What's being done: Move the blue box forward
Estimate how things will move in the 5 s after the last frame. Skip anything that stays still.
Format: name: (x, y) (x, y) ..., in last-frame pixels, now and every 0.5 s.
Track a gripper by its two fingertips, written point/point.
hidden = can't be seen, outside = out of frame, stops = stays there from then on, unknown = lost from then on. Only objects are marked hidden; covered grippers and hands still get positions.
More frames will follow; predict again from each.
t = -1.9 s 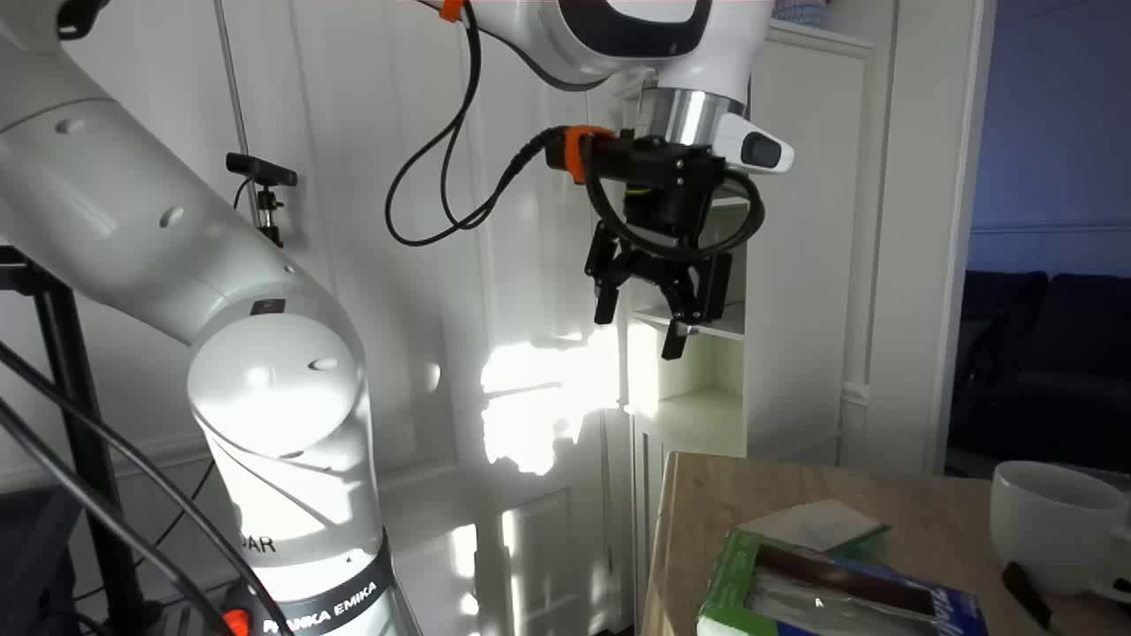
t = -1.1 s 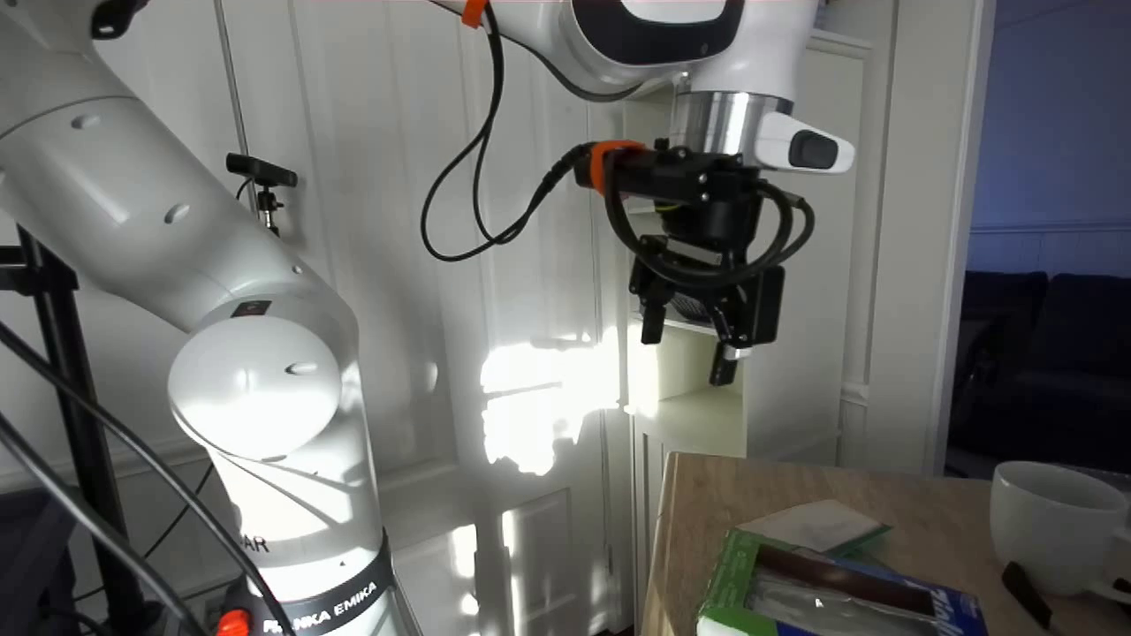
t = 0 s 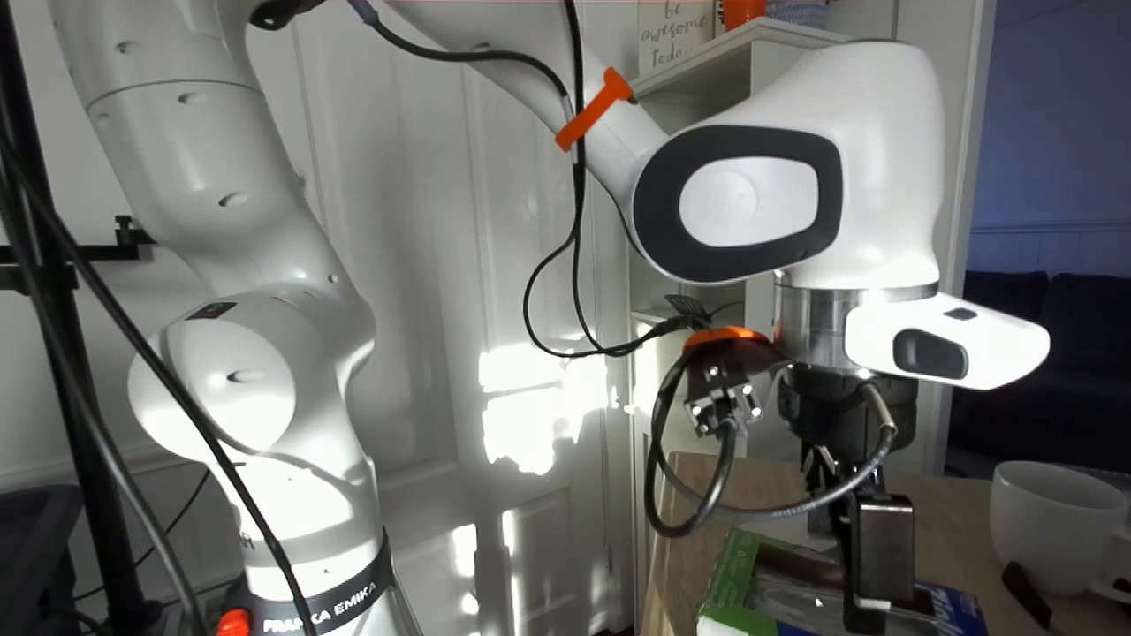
blue and green Ziploc box: (838, 611) (838, 611) (838, 612) (838, 613) (838, 614) (840, 616) (768, 550) (689, 496) (736, 424) (840, 376) (957, 383)
gripper: (861, 623)/(823, 539) outside/(835, 598) outside/(826, 619) outside outside outside (758, 585)/(757, 579) (661, 529)/(660, 524) (700, 444)/(700, 440) (803, 397)/(805, 393) (921, 372)/(924, 369)

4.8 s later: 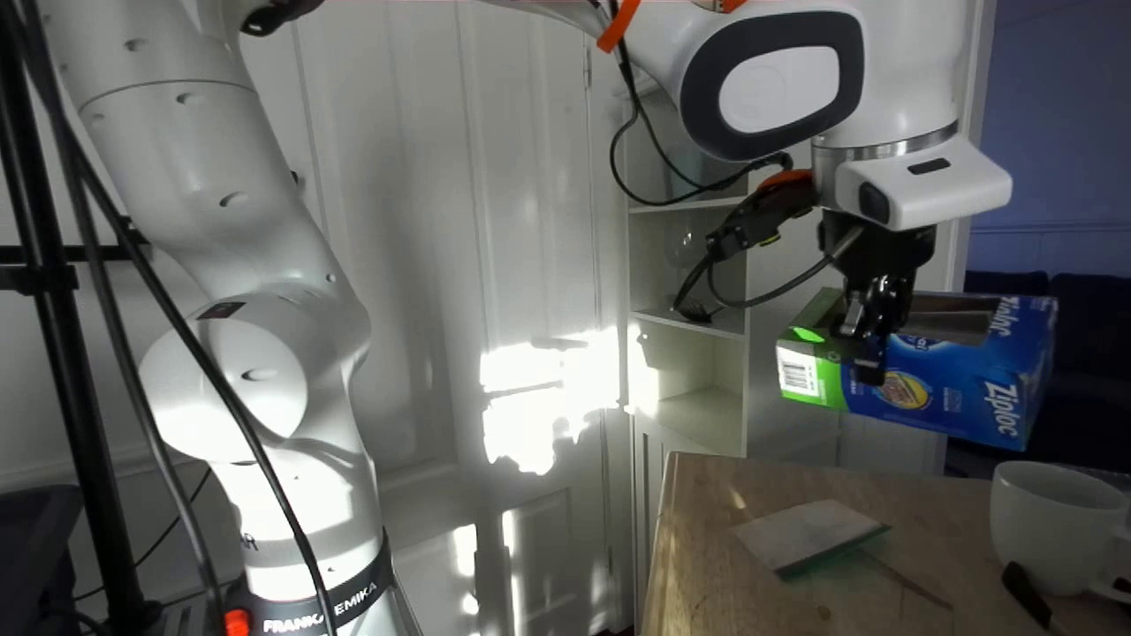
blue and green Ziploc box: (919, 366) (1014, 409) (1110, 452) (1113, 469) (1117, 486) (1121, 502) (1122, 509) hidden hidden hidden hidden
gripper: (872, 383)/(874, 380) (998, 373)/(1002, 370) (1125, 467)/outside outside (1129, 515)/outside (1129, 508)/outside (1126, 510)/outside outside outside (1122, 497)/outside outside

